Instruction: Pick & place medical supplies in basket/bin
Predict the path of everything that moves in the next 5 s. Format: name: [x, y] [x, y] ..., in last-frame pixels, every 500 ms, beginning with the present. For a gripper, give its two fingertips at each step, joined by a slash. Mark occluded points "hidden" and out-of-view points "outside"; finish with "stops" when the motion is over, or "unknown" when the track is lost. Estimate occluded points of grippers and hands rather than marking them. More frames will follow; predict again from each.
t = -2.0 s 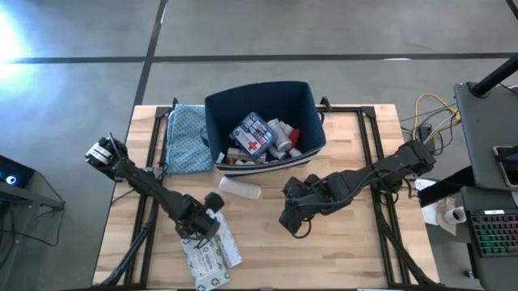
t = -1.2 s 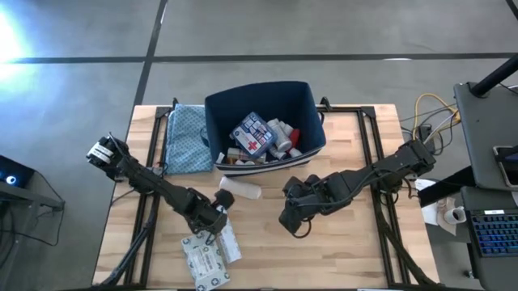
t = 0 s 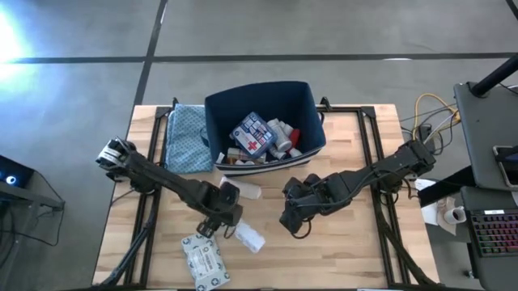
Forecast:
long white box with colorful side: [241, 230] [254, 184] [267, 137] [272, 119] [273, 120] [272, 119] [272, 118] [272, 118] [272, 118] hidden hidden
white bandage roll: [240, 188] [240, 188] [240, 188] [240, 188] [240, 188] [239, 189] [238, 189] [224, 177] [222, 160] [235, 140] [234, 145]
blue first aid kit: [253, 135] [251, 138] [248, 141] [246, 142] [244, 141] stops
robot's left gripper: [228, 209]/[221, 220] [241, 153]/[243, 168] [247, 113]/[249, 129] [227, 115]/[237, 136] [195, 168]/[205, 186] [195, 205]/[202, 223] [195, 207]/[203, 224] [194, 206]/[202, 223] [191, 230]/[197, 247] [187, 251]/[194, 268] [187, 272]/[201, 280]
robot's right gripper: [284, 212]/[295, 197] [294, 191]/[305, 175] [301, 182]/[313, 166] [296, 196]/[306, 180] [262, 223]/[266, 206] [252, 201]/[260, 186] [244, 202]/[246, 186] [243, 210]/[244, 207] [238, 140]/[240, 137] [240, 142]/[250, 130] [256, 148]/[270, 132]

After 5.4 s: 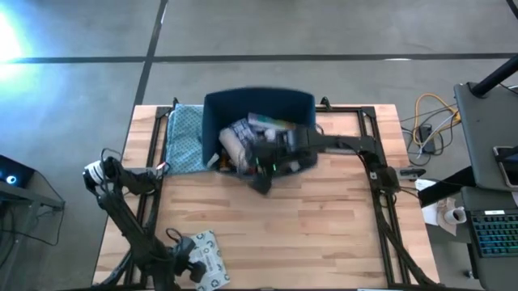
long white box with colorful side: [274, 124] [277, 143] [277, 143] [277, 143] [277, 143] [277, 143] [277, 143] hidden [277, 140] stops
white bandage roll: [233, 150] [235, 164] [235, 164] [235, 164] [235, 164] [235, 164] [235, 164] hidden [235, 164] stops
flat white patterned packet: [206, 260] [214, 255] [220, 248] [223, 249] [235, 259] [229, 257] [227, 215] [255, 151] [274, 150] stops
navy fabric basket: [259, 133] [261, 145] stops
blue first aid kit: [243, 141] [244, 155] stops
robot's left gripper: [191, 262]/[205, 269] [203, 249]/[214, 255] [211, 236]/[220, 245] [217, 237]/[226, 246] [231, 249]/[240, 258] [235, 246]/[242, 257] [232, 227]/[237, 240] [235, 137]/[248, 153] [224, 150]/[234, 164] [211, 224]/[207, 248] [209, 210]/[191, 232]
robot's right gripper: [257, 183]/[267, 166] [271, 194]/[281, 172] [273, 256]/[292, 246] [245, 260]/[260, 259] [237, 254]/[252, 254] [232, 248]/[241, 241] [230, 203]/[231, 203] [266, 146]/[266, 146] [300, 163]/[304, 160] [296, 259]/[297, 253] [269, 268]/[266, 264]

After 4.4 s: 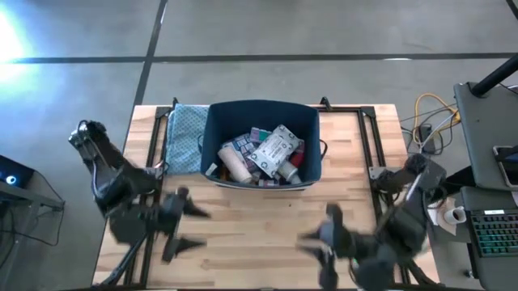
robot's left gripper: [211, 210]/[209, 233] [215, 228]/[197, 251] [184, 184]/[167, 202] [191, 171]/[184, 189] [199, 164]/[199, 178] [200, 172]/[198, 187] [203, 176]/[202, 190] [200, 146]/[203, 154] [198, 142]/[202, 149] stops
robot's right gripper: [297, 238]/[298, 232] [270, 289]/[267, 285] [305, 212]/[304, 208] [331, 191]/[329, 188] [332, 180]/[331, 177] [342, 188]/[340, 185] [337, 189]/[335, 187] [330, 168]/[330, 165] [324, 163]/[325, 160] stops

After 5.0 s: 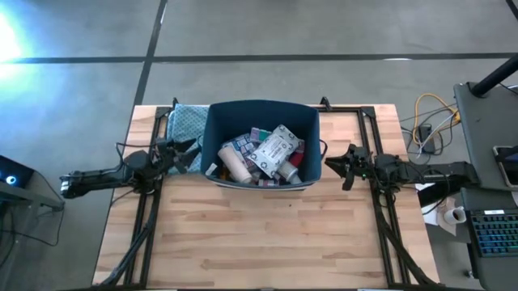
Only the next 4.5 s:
robot's left gripper: [197, 141]/[202, 148] [204, 152]/[206, 168] [207, 162]/[205, 179] [208, 164]/[207, 181] [211, 167]/[210, 184] [212, 170]/[211, 186] stops
robot's right gripper: [324, 162]/[325, 160] [324, 162]/[325, 160] [324, 162]/[325, 160] [324, 162]/[325, 160] [325, 161]/[326, 159] [329, 176]/[329, 173] stops

